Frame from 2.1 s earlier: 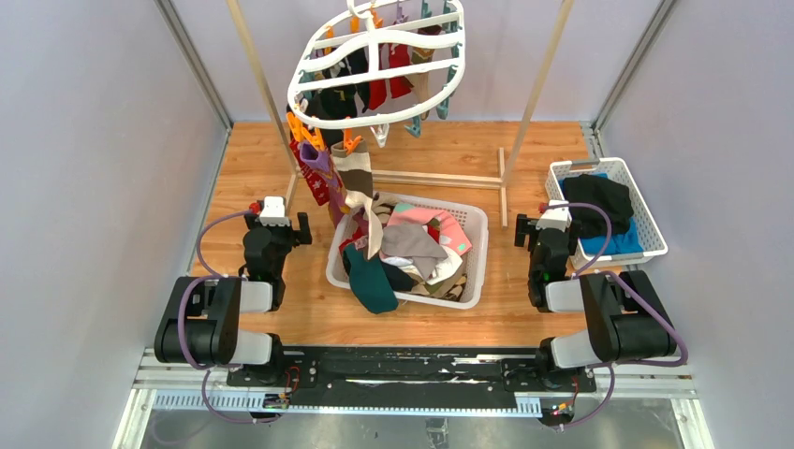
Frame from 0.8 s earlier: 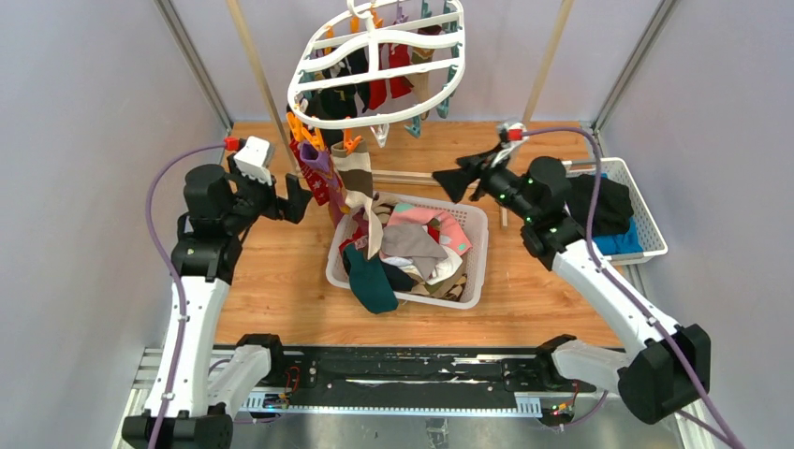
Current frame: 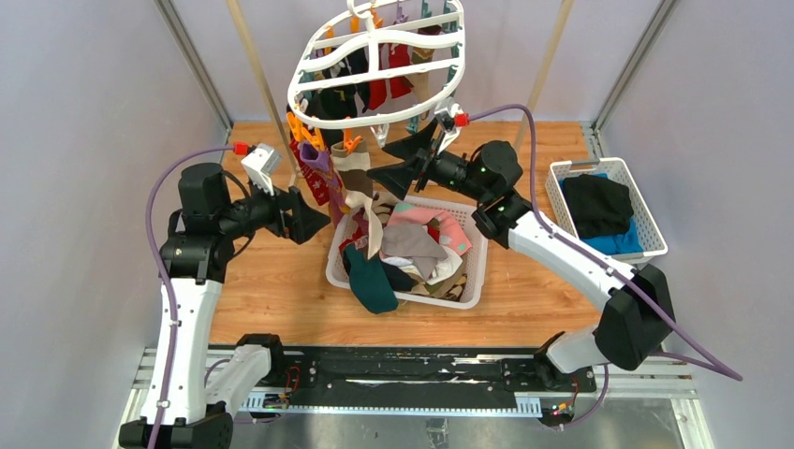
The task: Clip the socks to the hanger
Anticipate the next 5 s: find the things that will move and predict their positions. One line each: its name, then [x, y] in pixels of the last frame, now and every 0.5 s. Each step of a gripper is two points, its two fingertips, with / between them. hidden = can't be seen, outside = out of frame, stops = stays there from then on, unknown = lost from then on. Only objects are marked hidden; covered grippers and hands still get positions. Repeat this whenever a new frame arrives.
robot's left gripper: [302, 201]/[330, 216] [306, 200]/[332, 217] [305, 200]/[331, 218] [305, 201]/[331, 219] [304, 202]/[331, 222] [304, 203]/[330, 223] [303, 202]/[330, 223] [301, 201]/[329, 222] [297, 196]/[326, 216] [286, 176]/[318, 192] [299, 149]/[323, 156]
robot's right gripper: [368, 170]/[382, 147] [376, 154]/[382, 138] [378, 150]/[381, 132] [384, 148]/[385, 136] [385, 139]/[384, 130] [381, 136]/[379, 129] [372, 146]/[370, 139] [375, 151]/[375, 150] [369, 154]/[369, 152] [332, 159]/[335, 157] [319, 160]/[322, 158]

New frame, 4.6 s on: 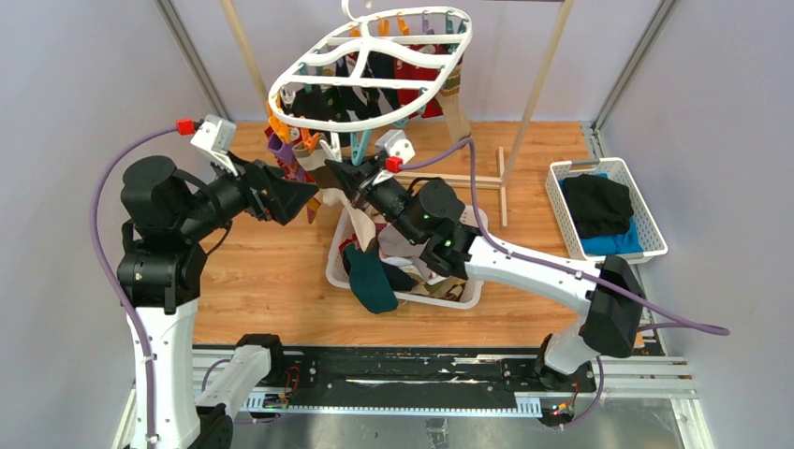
robot's left gripper: [286, 170]/[317, 182] [302, 144]/[324, 149] [311, 144]/[324, 146] [315, 138]/[319, 139] [310, 137]/[313, 137] [299, 142]/[304, 140] [309, 144]/[315, 143] [309, 147]/[318, 148] [296, 152]/[312, 157] stops
robot's right gripper: [326, 160]/[328, 158] [315, 161]/[317, 159] [309, 162]/[312, 160] [298, 178]/[313, 166] [321, 194]/[337, 181] [312, 186]/[329, 171] [316, 178]/[327, 164] [320, 196]/[322, 191] [336, 170]/[341, 165] [333, 150]/[334, 144] [332, 140]/[330, 134]

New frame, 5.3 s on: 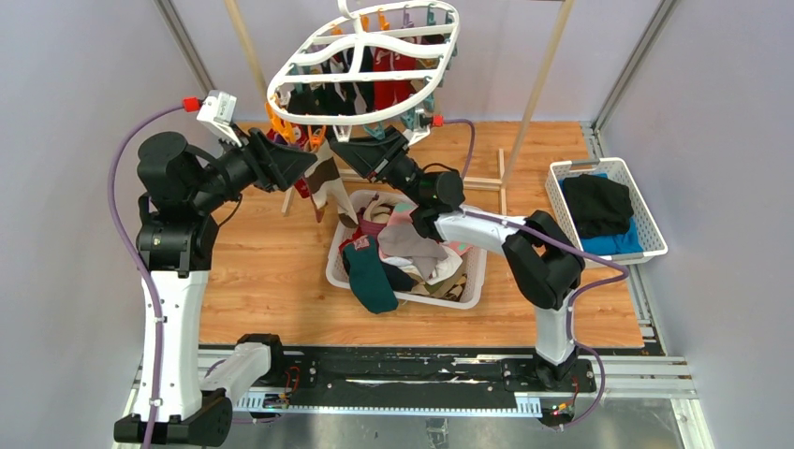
robot's left gripper: [299, 150]/[315, 153] [299, 150]/[315, 153] [286, 147]/[312, 152] [293, 135]/[314, 136] [299, 134]/[316, 134] [307, 129]/[321, 129] [311, 127]/[317, 127] [309, 126]/[312, 126] stops
robot's right gripper: [333, 143]/[332, 140] [343, 142]/[343, 140] [317, 156]/[320, 153] [311, 159]/[314, 157] [307, 158]/[311, 155] [304, 157]/[308, 154] [302, 160]/[305, 157] [324, 180]/[350, 164] [377, 240]/[401, 223] [328, 257]/[342, 232] [347, 258]/[351, 242]

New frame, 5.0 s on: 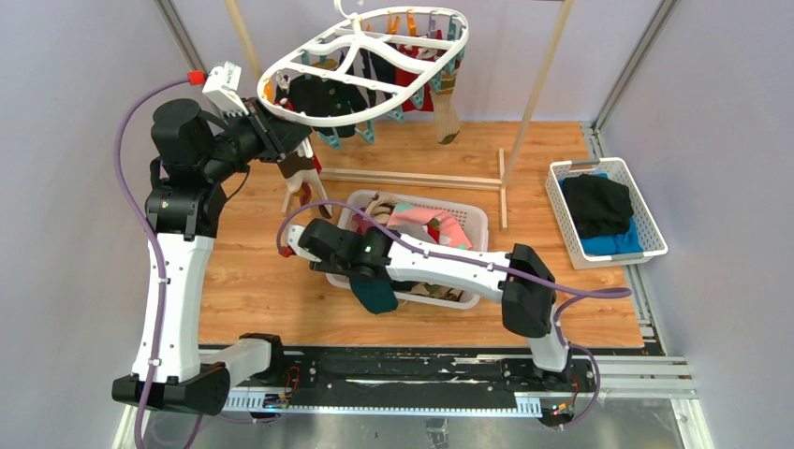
dark teal sock: [370, 278] [371, 272] [367, 270] [382, 275] [386, 275] [391, 280] [393, 277] stops
robot's right gripper: [346, 259]/[350, 241] [361, 249]/[362, 248] [363, 244]/[364, 243] [379, 245]/[380, 245] [388, 248]/[402, 246] [385, 253]/[396, 237] [400, 238]/[414, 219] [406, 246]/[416, 233] [406, 238]/[413, 230] [407, 234]/[411, 230] [406, 249]/[417, 238]

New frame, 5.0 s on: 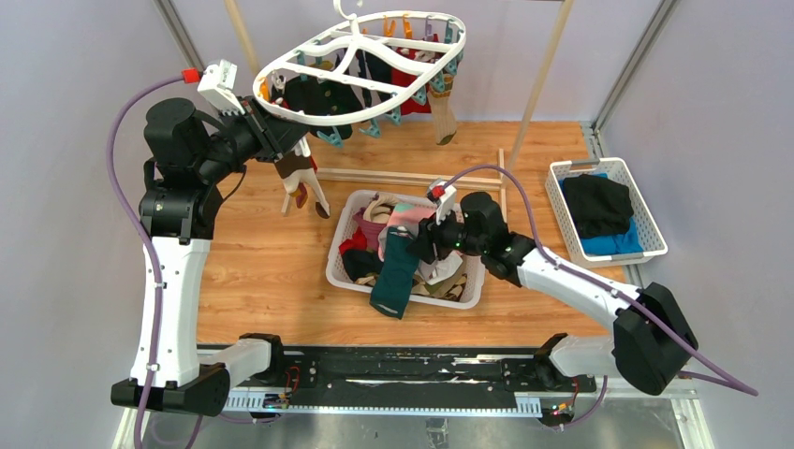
dark teal sock: [396, 273] [396, 273] [392, 265] [361, 247] [333, 203] [320, 198] [318, 199] [321, 198] [324, 195] stops
robot's left gripper: [303, 125]/[306, 124] [304, 125]/[307, 125] [304, 125]/[307, 125] [309, 131]/[312, 131] [314, 133]/[316, 133] stops
robot's right gripper: [406, 248]/[417, 238] [404, 241]/[410, 235] [405, 231]/[406, 230] [367, 202]/[368, 201] [339, 170]/[340, 170] [327, 168]/[328, 168] [329, 162]/[329, 161] [327, 160]/[327, 159] [323, 156]/[323, 155] [325, 157]/[325, 156] [332, 154]/[332, 154]

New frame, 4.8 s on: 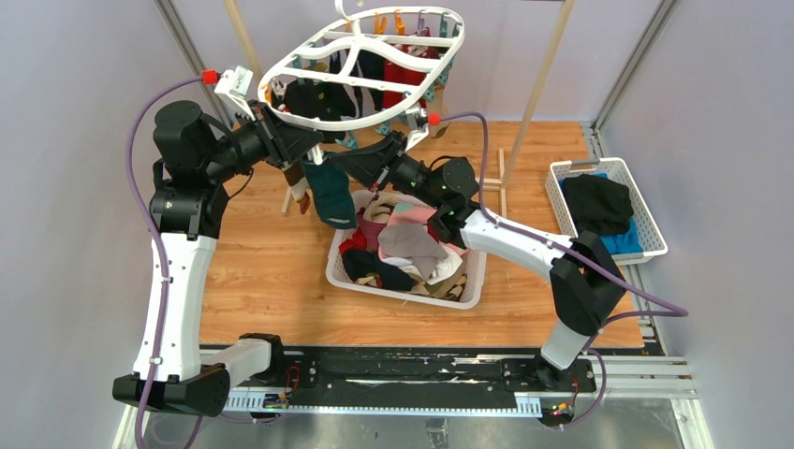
dark teal sock: [329, 192] [323, 193] [318, 195] [322, 194] [320, 194] [330, 190] [339, 183] [339, 178] [336, 184] [323, 184] [314, 181]
robot's left gripper: [319, 133]/[322, 134] [319, 133]/[322, 134] [319, 133]/[322, 134] [314, 133]/[329, 138] [311, 135]/[329, 141] [309, 138]/[325, 144] [309, 139]/[325, 144] [310, 141]/[325, 146] [306, 142]/[322, 149] [296, 145]/[317, 153] [305, 135]/[322, 136]
robot's right gripper: [332, 156]/[332, 155] [331, 152]/[331, 151] [324, 155]/[325, 155] [327, 151]/[328, 150] [328, 158]/[330, 155] [349, 172]/[357, 162] [357, 144]/[364, 131] [354, 142]/[355, 135] [343, 146]/[344, 142] [320, 147]/[324, 143] [313, 148]/[317, 145]

